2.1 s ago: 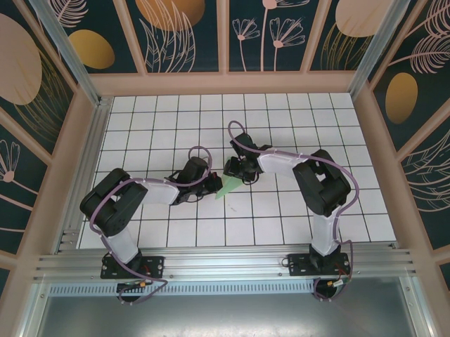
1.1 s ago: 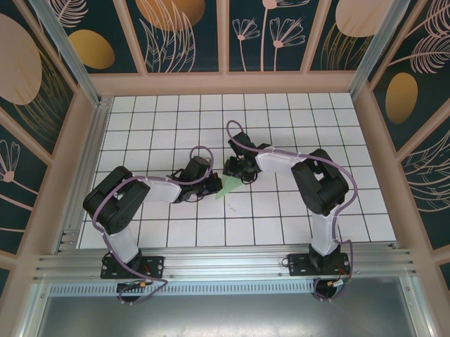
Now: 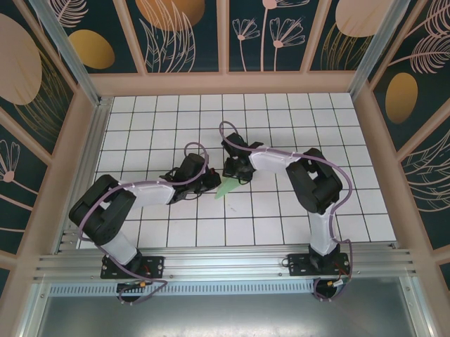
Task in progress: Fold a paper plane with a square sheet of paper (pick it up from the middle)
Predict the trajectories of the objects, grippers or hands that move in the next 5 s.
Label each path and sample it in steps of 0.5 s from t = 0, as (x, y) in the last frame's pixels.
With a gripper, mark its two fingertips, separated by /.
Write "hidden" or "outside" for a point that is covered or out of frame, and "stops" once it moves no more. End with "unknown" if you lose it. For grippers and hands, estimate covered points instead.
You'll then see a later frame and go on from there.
robot's left gripper: (219, 180)/(220, 180) (222, 185)/(222, 185) (220, 185)/(221, 185) (216, 179)/(216, 179) (221, 185)/(222, 184) (223, 187)/(223, 187) (221, 190)/(222, 190) (220, 191)/(221, 191) (218, 194)/(218, 194) (220, 190)/(220, 190) (220, 196)/(220, 196)

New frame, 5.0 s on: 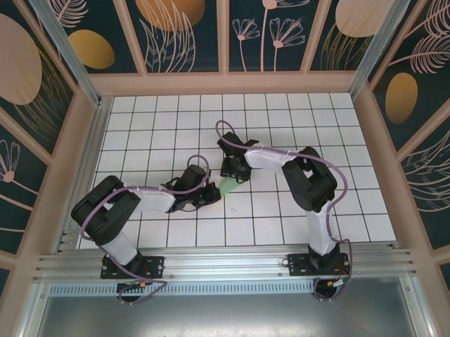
robot's right gripper: (229, 176)/(241, 179) (229, 177)/(241, 179) (229, 177)/(241, 179) (229, 177)/(241, 179) (229, 177)/(241, 179) (229, 177)/(241, 179) (227, 176)/(241, 178) (232, 167)/(246, 171) (225, 178)/(228, 179) (225, 180)/(228, 181) (228, 177)/(231, 178)

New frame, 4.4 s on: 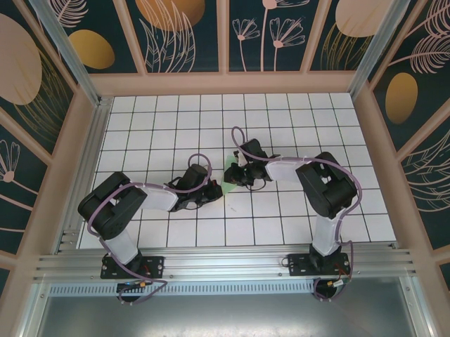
robot's left gripper: (221, 193)/(221, 193) (221, 193)/(221, 193) (221, 193)/(221, 193) (221, 193)/(221, 193) (221, 193)/(221, 193) (221, 193)/(221, 193) (221, 193)/(221, 193) (221, 193)/(221, 193) (220, 194)/(220, 194) (221, 177)/(223, 176) (220, 185)/(220, 185)
robot's right gripper: (225, 180)/(228, 181) (227, 179)/(230, 180) (232, 169)/(235, 170) (232, 161)/(235, 162) (224, 177)/(225, 177) (224, 185)/(224, 185) (224, 182)/(225, 182) (229, 170)/(229, 170) (230, 160)/(231, 161) (228, 163)/(229, 163) (226, 163)/(227, 164)

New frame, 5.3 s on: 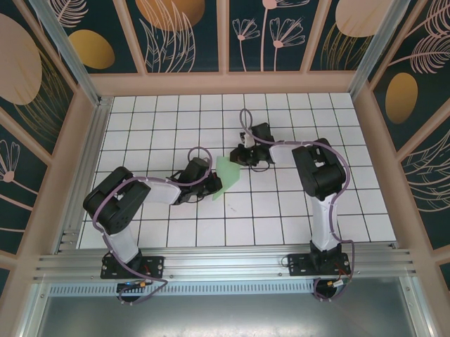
robot's left gripper: (220, 185)/(220, 185) (220, 185)/(220, 185) (220, 185)/(220, 185) (220, 186)/(220, 185) (219, 186)/(220, 186) (219, 186)/(220, 186) (221, 191)/(221, 191) (220, 194)/(221, 193) (215, 205)/(215, 205) (197, 173)/(209, 168) (185, 171)/(204, 165)
robot's right gripper: (230, 159)/(231, 160) (234, 146)/(235, 146) (226, 172)/(227, 172) (229, 164)/(230, 164) (239, 149)/(239, 149) (227, 168)/(227, 168) (226, 169)/(226, 169) (225, 169)/(226, 169) (225, 168)/(225, 169) (223, 158)/(233, 162) (219, 165)/(229, 168)

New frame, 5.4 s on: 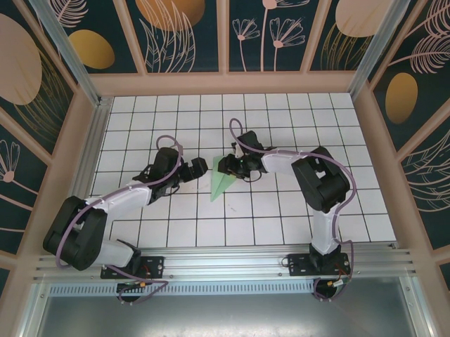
light green paper sheet: (222, 176) (231, 169) (254, 159) (254, 160) (236, 167) (235, 172) (236, 173) (235, 172) (229, 166) (215, 155) (207, 152)
robot's left gripper: (185, 173)/(204, 165) (179, 169)/(197, 160) (160, 140)/(176, 128) (142, 125)/(158, 112) (139, 115)/(155, 101) (148, 140)/(164, 127) (167, 167)/(181, 155) (172, 170)/(185, 159) (178, 176)/(190, 165) (195, 169)/(201, 162) (199, 159)/(200, 157)
robot's right gripper: (219, 171)/(227, 173) (224, 166)/(225, 166) (251, 148)/(251, 148) (244, 164)/(244, 164) (229, 172)/(235, 168) (216, 152)/(231, 150) (242, 166)/(251, 167) (235, 165)/(240, 165) (236, 165)/(236, 165) (222, 143)/(223, 144) (215, 140)/(215, 141)

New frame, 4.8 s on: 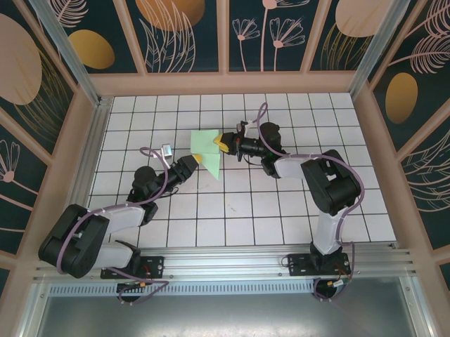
light green paper sheet: (207, 150) (206, 155) (205, 161) (205, 170) (205, 178) (205, 176) (205, 174) (205, 174) (205, 173) stops
robot's left gripper: (198, 161)/(201, 158) (199, 158)/(199, 158) (199, 176)/(200, 176) (199, 183)/(199, 182) (198, 183)/(198, 182) (198, 186)/(201, 184) (200, 188)/(205, 185) (195, 187)/(202, 181) (201, 187)/(207, 182) (204, 190)/(205, 189) (201, 188)/(201, 188)
robot's right gripper: (215, 140)/(215, 141) (214, 140)/(215, 143) (227, 151)/(235, 157) (214, 178)/(217, 178) (212, 184)/(214, 184) (214, 183)/(215, 184) (213, 181)/(215, 182) (214, 181)/(215, 182) (214, 181)/(215, 182) (212, 179)/(215, 182) (219, 166)/(225, 171)

